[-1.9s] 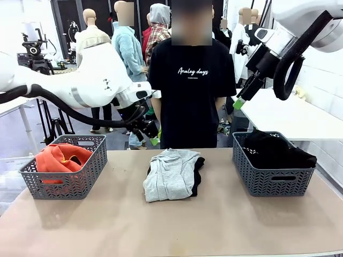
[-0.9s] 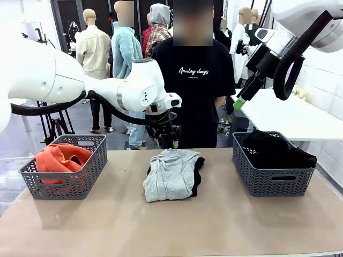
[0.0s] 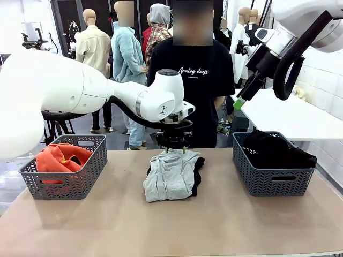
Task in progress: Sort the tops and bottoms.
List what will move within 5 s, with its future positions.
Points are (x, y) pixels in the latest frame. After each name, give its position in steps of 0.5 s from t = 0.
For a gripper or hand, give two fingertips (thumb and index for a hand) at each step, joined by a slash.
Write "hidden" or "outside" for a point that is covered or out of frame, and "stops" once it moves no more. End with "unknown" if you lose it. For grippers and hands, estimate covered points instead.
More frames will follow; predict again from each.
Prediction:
light grey shirt: (171, 175) (171, 175) (171, 175) (171, 175) (171, 175) (171, 175) (171, 175) (171, 175) (172, 169) (173, 168) (168, 157)
robot's left gripper: (185, 153)/(169, 152) (178, 154)/(163, 155) (181, 157)/(165, 158) (183, 161)/(168, 162) (183, 164)/(168, 165) (179, 165)/(172, 165) (174, 163)/(174, 163) (177, 162)/(176, 162) (177, 140)/(176, 140) (177, 138)/(176, 138) (169, 124)/(168, 124)

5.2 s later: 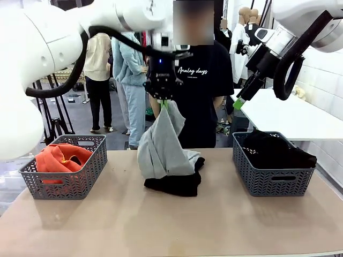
light grey shirt: (165, 148) (167, 143) (166, 143) (166, 143) (166, 143) (166, 143) (166, 143) (166, 143) (166, 143) (165, 141) (164, 138)
hand on the left: outside outside outside outside outside outside (139, 134)/(135, 141) (109, 118)/(103, 126) (84, 105)/(76, 114) (82, 106)/(75, 116) (80, 107)/(73, 118)

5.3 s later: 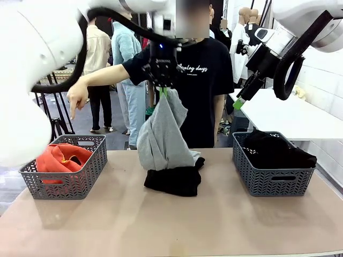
light grey shirt: (164, 137) (147, 122) (146, 128) (96, 120) (45, 113) (51, 107) (59, 106) (57, 101) (58, 100) (55, 106) (54, 110)
hand on the left: (78, 107)/(72, 119) (81, 105)/(75, 117) (84, 104)/(78, 116) (84, 102)/(78, 113) (84, 100)/(78, 111) (86, 98)/(81, 109) (88, 98)/(83, 108) (92, 98)/(88, 107) (111, 110)/(108, 117) (138, 129)/(135, 133) (159, 145)/(156, 148)
robot's left gripper: (166, 100)/(165, 99) (134, 66)/(133, 66) (136, 70)/(135, 70) (65, 29)/(64, 28) (29, 10)/(27, 10) (29, 10)/(27, 9) (22, 12)/(20, 11) (29, 5)/(28, 4) outside (42, 26)/(40, 26) (40, 40)/(38, 40)

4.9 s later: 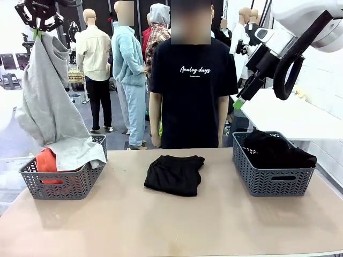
light grey shirt: (54, 110) (60, 116) (66, 129) (67, 135) (68, 139) (70, 147) (71, 148) (72, 150) stops
robot's left gripper: (39, 40)/(38, 40) (44, 42)/(43, 42) (54, 83)/(53, 83) (51, 88)/(51, 88) (53, 99)/(52, 99) (67, 123)/(66, 123) (68, 123)/(67, 123) (79, 128)/(79, 128) (68, 144)/(67, 144) (70, 142)/(68, 142) (75, 140)/(61, 142)

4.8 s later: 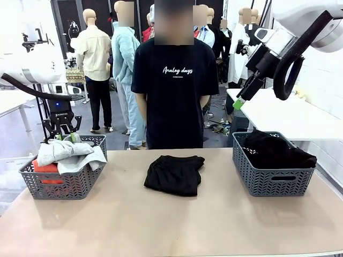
robot's left gripper: (73, 142)/(64, 143) (76, 136)/(56, 139) (76, 132)/(53, 135) (76, 133)/(53, 136) (76, 133)/(53, 136) (76, 133)/(53, 136) (76, 133)/(53, 136) (76, 133)/(53, 135) (81, 121)/(57, 123) (84, 122)/(60, 124) (100, 130)/(82, 126)

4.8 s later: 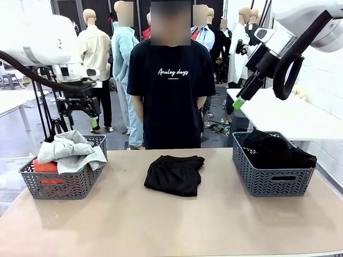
robot's left gripper: (93, 127)/(72, 126) (95, 132)/(80, 126) (88, 117)/(73, 111) (97, 116)/(82, 109) (102, 113)/(87, 107) stops
robot's right gripper: (240, 100)/(236, 108) (240, 99)/(236, 108) (240, 99)/(236, 108) (240, 99)/(236, 108) (240, 99)/(236, 108) (239, 99)/(236, 107) (215, 115)/(208, 123) (200, 133)/(194, 141) (201, 133)/(194, 142) (189, 142)/(177, 155) (189, 149)/(176, 159)

